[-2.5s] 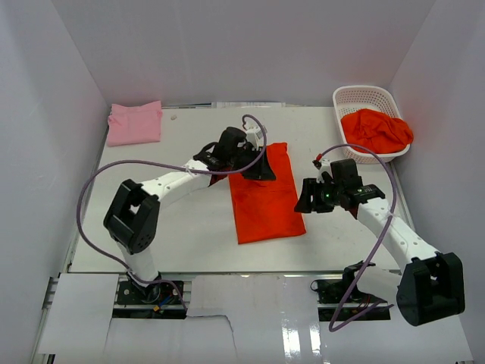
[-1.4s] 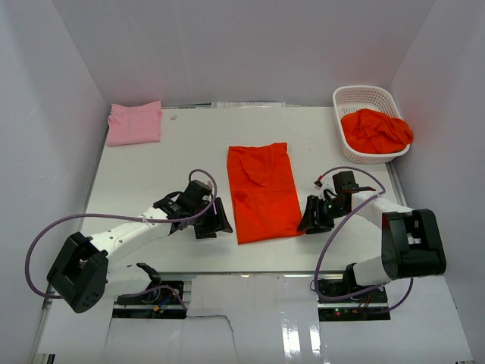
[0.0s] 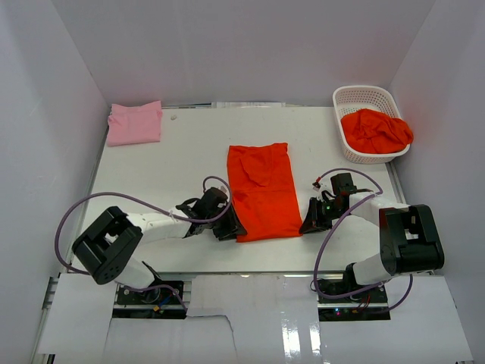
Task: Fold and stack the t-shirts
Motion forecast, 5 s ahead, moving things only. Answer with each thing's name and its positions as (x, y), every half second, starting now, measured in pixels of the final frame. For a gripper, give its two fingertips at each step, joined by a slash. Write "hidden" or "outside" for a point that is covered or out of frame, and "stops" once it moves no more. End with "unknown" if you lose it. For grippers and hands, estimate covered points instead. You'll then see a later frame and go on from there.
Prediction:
red folded t-shirt: (264, 194) (264, 194) (264, 194) (264, 196) (264, 203) (264, 204) (264, 195) (264, 186) (265, 179) (267, 174) (269, 171)
robot's left gripper: (238, 236)/(246, 233) (234, 241)/(242, 238) (236, 241)/(245, 236) (243, 239)/(243, 239) (237, 249)/(237, 249) (230, 249)/(230, 249) (231, 224)/(231, 224) (230, 200)/(230, 200) (235, 181)/(235, 181) (238, 166)/(238, 166) (242, 153)/(242, 153)
robot's right gripper: (300, 232)/(300, 232) (300, 232)/(300, 232) (300, 232)/(300, 232) (300, 232)/(300, 232) (301, 240)/(301, 240) (299, 245)/(299, 245) (299, 225)/(299, 225) (295, 204)/(295, 204) (294, 195)/(294, 195) (302, 185)/(302, 185) (303, 173)/(303, 173)

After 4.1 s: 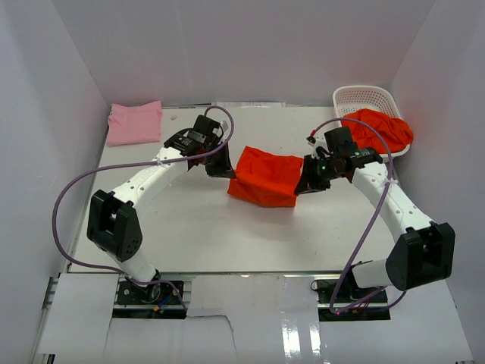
red folded t-shirt: (266, 177) (268, 173) (269, 170) (269, 169) (268, 165) (265, 162) stops
robot's left gripper: (234, 176)/(234, 176) (240, 161)/(240, 161) (243, 151)/(243, 151) (247, 144)/(247, 144) (245, 143)/(245, 143) (243, 142)/(243, 142) (241, 150)/(241, 150) (236, 145)/(242, 143) (239, 128)/(245, 127) (264, 162)/(267, 162) (269, 162)/(271, 163)
robot's right gripper: (296, 192)/(296, 192) (303, 181)/(303, 181) (304, 170)/(304, 170) (304, 164)/(304, 164) (303, 154)/(303, 154) (297, 152)/(297, 152) (294, 145)/(294, 145) (289, 143)/(296, 145) (289, 139)/(295, 140) (272, 145)/(272, 145) (263, 149)/(263, 149)

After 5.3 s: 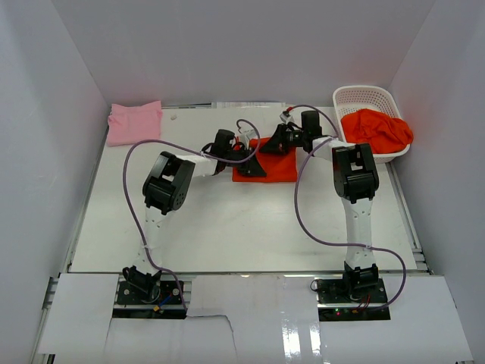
red folded t-shirt: (264, 160) (263, 159) (261, 161) (262, 166) (263, 181) (263, 188) (263, 188) (263, 188) (263, 188) (258, 185) (254, 182)
robot's left gripper: (265, 174)/(265, 174) (263, 175)/(263, 175) (262, 181)/(262, 181) (265, 186)/(265, 186) (264, 203)/(264, 203) (267, 174)/(272, 175) (236, 169)/(249, 168) (236, 168)/(249, 170) (231, 159)/(244, 161) (221, 162)/(234, 164) (222, 135)/(237, 136)
robot's right gripper: (259, 150)/(259, 150) (256, 159)/(256, 159) (252, 155)/(252, 155) (250, 137)/(250, 137) (255, 134)/(255, 134) (269, 135)/(273, 134) (274, 173)/(278, 173) (273, 172)/(273, 172) (281, 164)/(281, 164) (290, 161)/(290, 161) (291, 152)/(291, 152)

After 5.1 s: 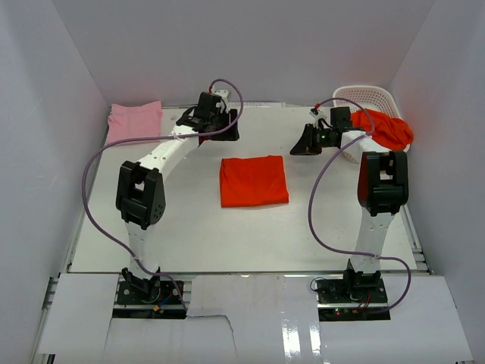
red folded t-shirt: (254, 182) (254, 182) (254, 182) (254, 182) (254, 182) (254, 183) (235, 165) (203, 132) (187, 125) (169, 119) (150, 112)
robot's left gripper: (223, 136)/(238, 137) (217, 169)/(235, 168) (217, 178)/(234, 176) (219, 180)/(236, 178) (225, 181)/(232, 180) (228, 183)/(229, 183) (212, 148)/(212, 148) (183, 124)/(183, 124) (173, 117)/(173, 117) (135, 110)/(135, 110) (134, 100)/(134, 100)
robot's right gripper: (290, 153)/(291, 153) (287, 158)/(291, 159) (288, 161)/(292, 162) (288, 163)/(293, 164) (288, 164)/(293, 165) (288, 165)/(293, 166) (290, 169)/(294, 170) (286, 177)/(290, 177) (285, 193)/(290, 194) (284, 199)/(289, 199) (279, 203)/(285, 204)

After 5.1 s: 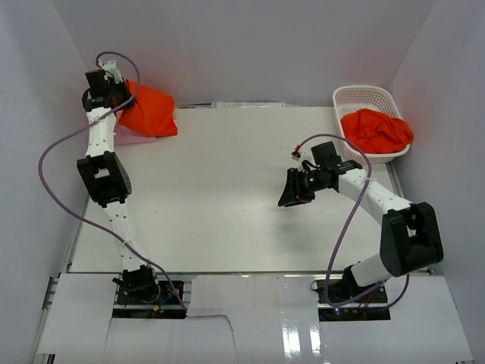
red folded t-shirt: (147, 111) (140, 107) (136, 106) (135, 108) (132, 116) (131, 120) stops
robot's left gripper: (134, 100)/(134, 100) (126, 96)/(127, 96) (126, 102)/(127, 102) (116, 98)/(117, 98) (112, 124)/(112, 124) (100, 127)/(113, 121) (102, 97)/(119, 90) (129, 121)/(131, 120) (117, 111)/(127, 110) (108, 121)/(127, 117) (107, 121)/(127, 116)
robot's right gripper: (278, 204)/(284, 205) (275, 206)/(280, 206) (272, 209)/(277, 209) (268, 212)/(273, 213) (262, 213)/(268, 214) (260, 214)/(265, 215) (260, 219)/(265, 220) (261, 216)/(262, 216) (260, 221)/(262, 221) stops

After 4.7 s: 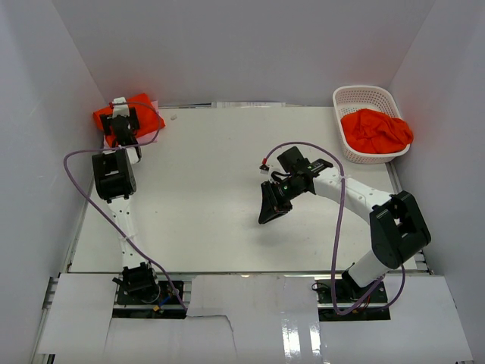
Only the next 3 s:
robot's left gripper: (107, 121)/(127, 116) (107, 119)/(127, 115) (102, 105)/(121, 101) (111, 117)/(111, 117) (110, 130)/(110, 130) (111, 120)/(111, 120) (105, 110)/(120, 103)
robot's right gripper: (259, 222)/(261, 222) (258, 222)/(260, 222) (258, 223)/(260, 223) (259, 225)/(261, 225) (259, 226)/(261, 226) (257, 225)/(259, 225) (258, 209)/(261, 209)

